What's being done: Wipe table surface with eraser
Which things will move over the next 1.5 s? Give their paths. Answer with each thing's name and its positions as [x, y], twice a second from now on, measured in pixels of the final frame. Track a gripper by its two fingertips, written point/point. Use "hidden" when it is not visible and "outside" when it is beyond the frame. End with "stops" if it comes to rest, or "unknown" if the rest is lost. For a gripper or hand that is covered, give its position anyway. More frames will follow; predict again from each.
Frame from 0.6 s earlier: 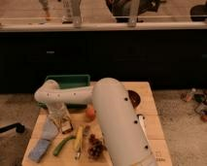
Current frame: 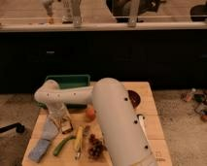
robot's right gripper: [67, 124]/[63, 126] [73, 121]/[56, 129] [74, 120]/[54, 129] [74, 120]/[55, 130]

